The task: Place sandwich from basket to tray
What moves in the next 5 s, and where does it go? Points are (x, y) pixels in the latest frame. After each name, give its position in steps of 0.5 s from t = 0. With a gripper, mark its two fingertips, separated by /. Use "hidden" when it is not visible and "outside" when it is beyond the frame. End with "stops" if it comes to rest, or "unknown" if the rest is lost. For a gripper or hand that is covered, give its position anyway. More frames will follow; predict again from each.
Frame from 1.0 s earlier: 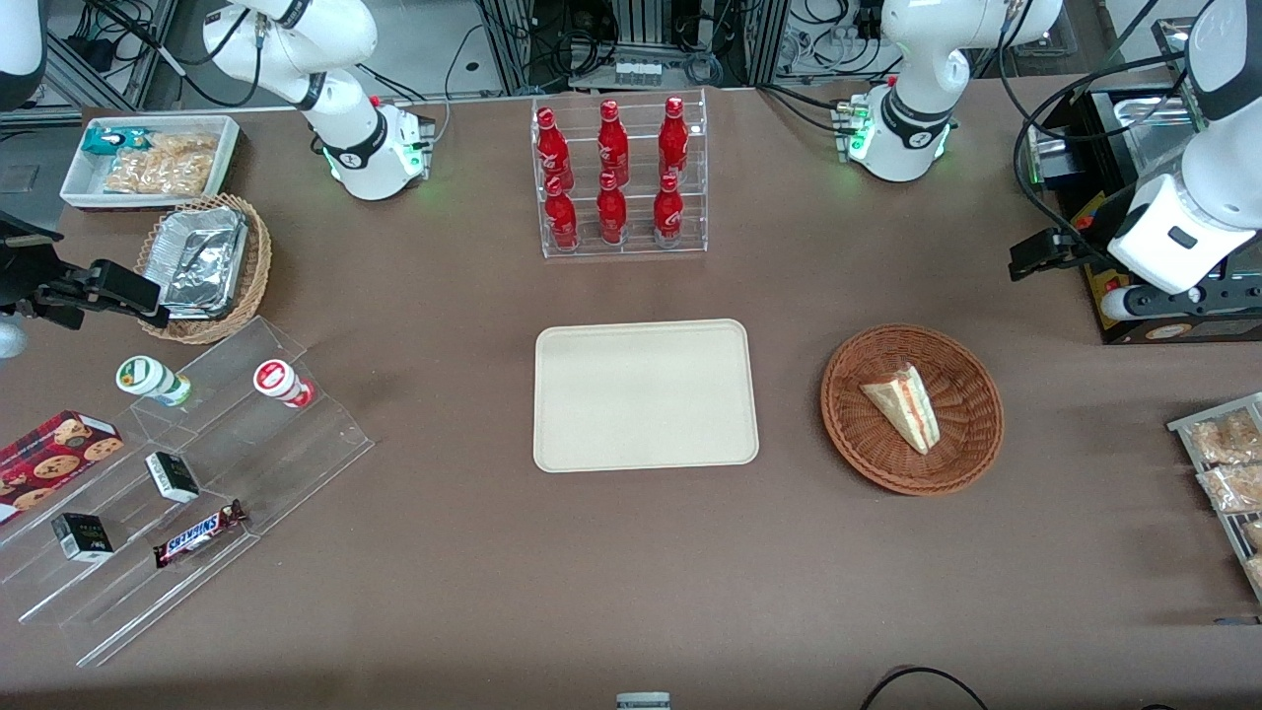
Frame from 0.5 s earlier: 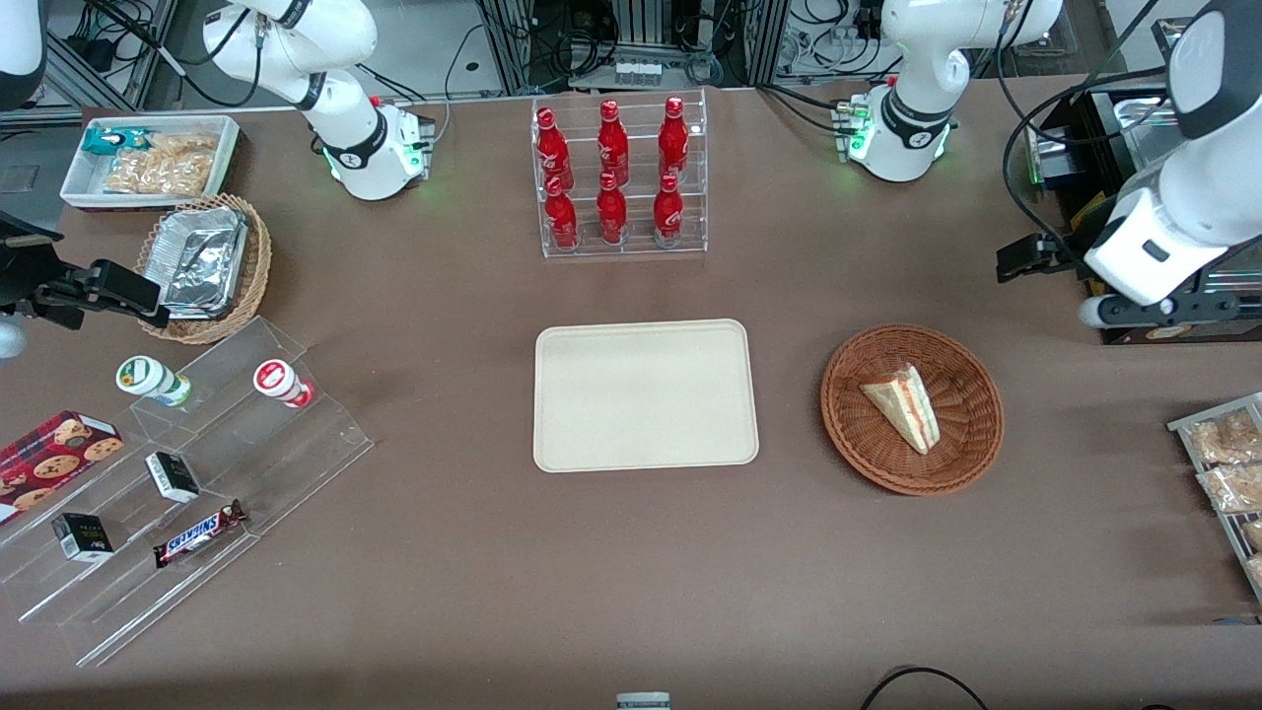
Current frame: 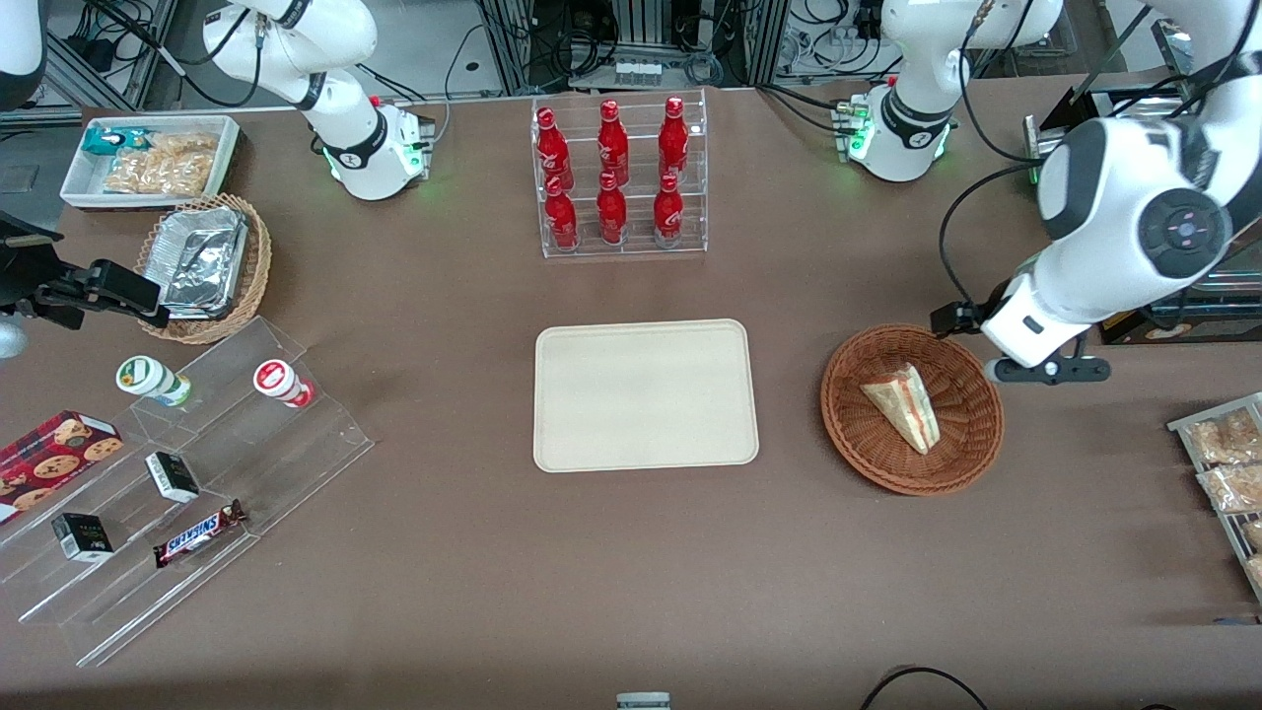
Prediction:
wrapped triangular sandwich: (903, 406) (903, 406) (903, 406) (899, 408) (882, 413) (864, 418) (772, 424) (684, 411) (663, 407) (648, 403) (635, 400)
gripper: (940, 334)/(1004, 333) (914, 374)/(964, 353) (899, 398)/(935, 365) (885, 409)/(913, 376) (895, 398)/(906, 393) (866, 388)/(875, 387) (772, 392)/(780, 391) (684, 382)/(693, 381) (654, 386)/(662, 385) (638, 387)/(646, 386) (630, 379)/(638, 377)

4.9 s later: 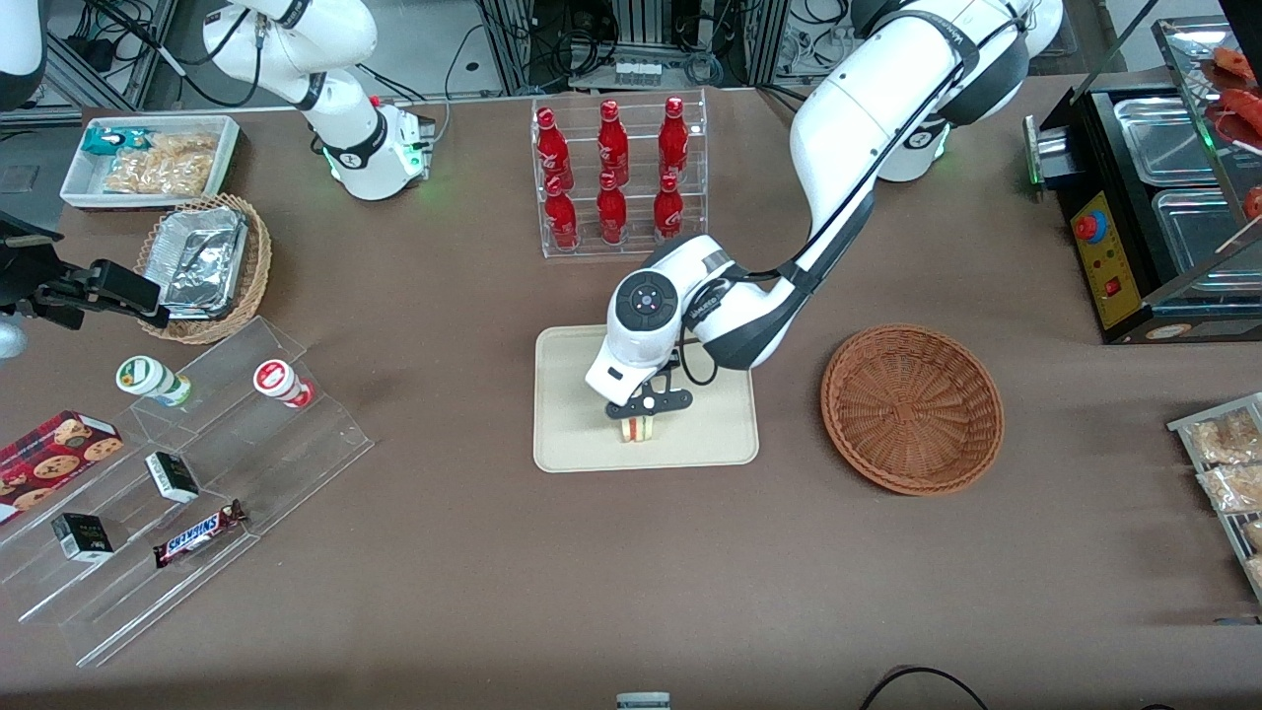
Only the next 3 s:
gripper: (631, 380)/(639, 378) (618, 378)/(647, 374) (621, 375)/(678, 366) (730, 403)/(791, 383) (844, 379)/(909, 367) (951, 328)/(1022, 328) (1021, 288)/(1099, 292)

